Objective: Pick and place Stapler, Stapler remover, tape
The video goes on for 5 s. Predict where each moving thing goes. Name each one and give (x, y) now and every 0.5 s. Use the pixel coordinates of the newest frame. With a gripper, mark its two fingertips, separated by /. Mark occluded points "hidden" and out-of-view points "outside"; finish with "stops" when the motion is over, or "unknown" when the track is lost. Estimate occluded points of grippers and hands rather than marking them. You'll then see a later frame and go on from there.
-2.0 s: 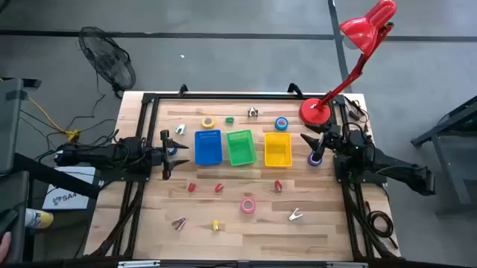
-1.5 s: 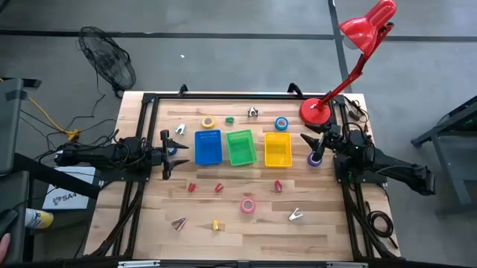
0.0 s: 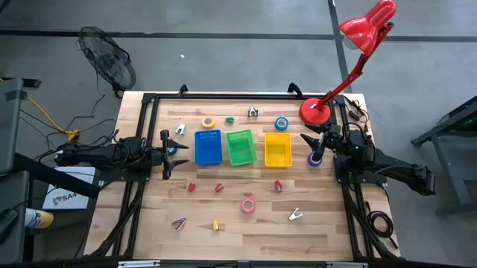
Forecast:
robot's right gripper: (301, 134)/(304, 126) (301, 134)/(304, 126) (301, 134)/(303, 128) (301, 133)/(305, 130) (299, 129)/(306, 127) (296, 119)/(304, 118) (289, 124)/(297, 123) (282, 124)/(290, 125) stops

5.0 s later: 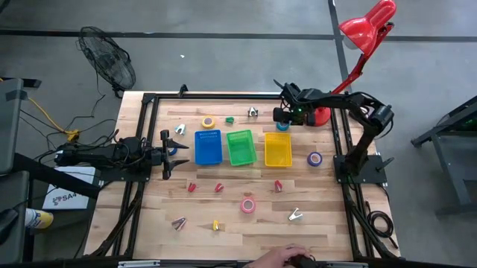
light blue tape roll: (282, 124) (282, 124) (282, 124) (282, 124) hidden (282, 127) (279, 140) (276, 138) (276, 136) (275, 142) (274, 145)
robot's right gripper: (285, 124)/(289, 125) (287, 124)/(289, 125) (289, 124)/(289, 124) (287, 120)/(287, 120) (286, 111)/(287, 111) (286, 128)/(286, 128) (281, 139)/(281, 138) (277, 131)/(277, 131) (278, 135)/(278, 134) (277, 140)/(278, 137) (276, 141)/(278, 137)

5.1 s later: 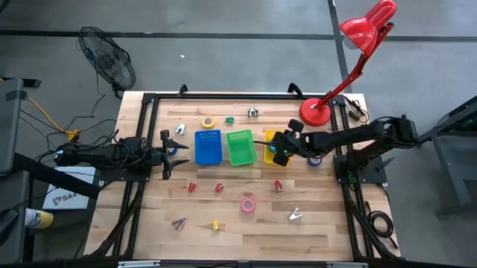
robot's right gripper: (276, 140)/(278, 137) (281, 144)/(284, 142) (293, 155)/(297, 153) (311, 161)/(315, 160) (311, 161)/(316, 160) (311, 161)/(315, 159) (310, 163)/(313, 161) (309, 163)/(312, 161) (308, 164)/(308, 163) (293, 156)/(293, 156) (279, 161)/(279, 160)

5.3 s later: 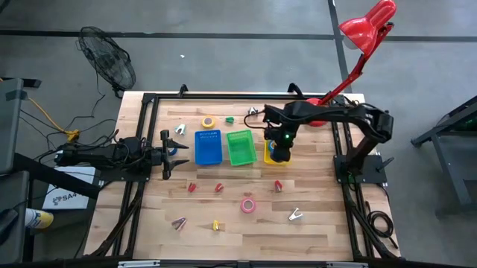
light blue tape roll: (275, 146) (275, 146) (275, 145) (275, 145) (275, 141) (275, 136) hidden hidden hidden (275, 136) (275, 136)
robot's right gripper: (276, 159)/(276, 159) (276, 159)/(276, 158) (275, 158)/(275, 158) (275, 158)/(275, 158) (276, 155)/(276, 154) (276, 151)/(277, 148) (274, 156)/(275, 149) (268, 180)/(266, 171) (260, 206)/(256, 196) (251, 213)/(248, 203) (252, 215)/(250, 208)

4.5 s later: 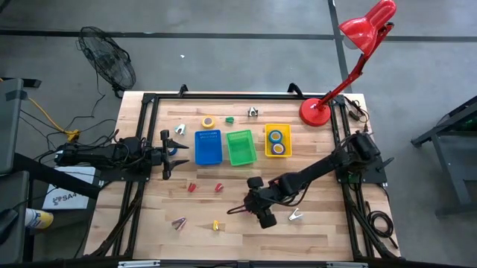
robot's right gripper: (251, 213)/(248, 203) (252, 215)/(250, 208) (252, 214)/(250, 209) (252, 213)/(251, 209) (252, 212)/(251, 211) (254, 200)/(254, 199) (269, 165)/(269, 164) (275, 138)/(276, 137) (272, 137)/(273, 136) stops

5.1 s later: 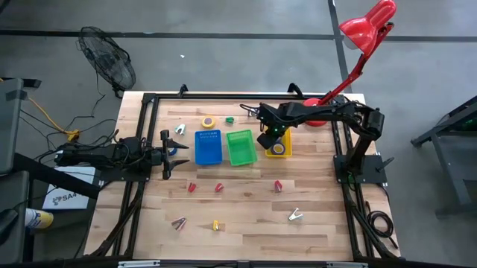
robot's right gripper: (270, 137)/(271, 136) (271, 137)/(272, 136) (270, 138)/(272, 136) (270, 137)/(274, 134) (272, 136)/(277, 131) (277, 136)/(282, 131) (279, 144)/(283, 137) (286, 158)/(288, 150) (296, 184)/(294, 175) (298, 207)/(294, 198) (299, 220)/(290, 206)

